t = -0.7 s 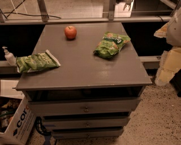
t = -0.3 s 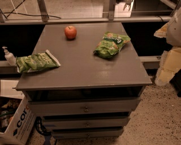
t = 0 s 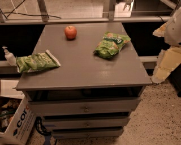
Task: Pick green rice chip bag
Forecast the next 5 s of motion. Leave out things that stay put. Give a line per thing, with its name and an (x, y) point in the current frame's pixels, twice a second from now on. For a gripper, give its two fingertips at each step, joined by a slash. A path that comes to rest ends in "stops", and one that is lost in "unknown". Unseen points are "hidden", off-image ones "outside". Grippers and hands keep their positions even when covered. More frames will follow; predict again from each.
green rice chip bag: (111, 45) (111, 45) (111, 45) (111, 45) (111, 45) (111, 45) (111, 45) (111, 45) (109, 44) (109, 43) (108, 38)
robot gripper: (156, 82)/(155, 72) (143, 72)/(143, 64) (132, 61)/(133, 53) (128, 57)/(129, 50) (123, 55)/(125, 48) (118, 55)/(120, 47) (112, 55)/(115, 48) (106, 55)/(110, 47) (104, 54)/(108, 46) (104, 51)/(107, 46) (104, 45)/(106, 41)

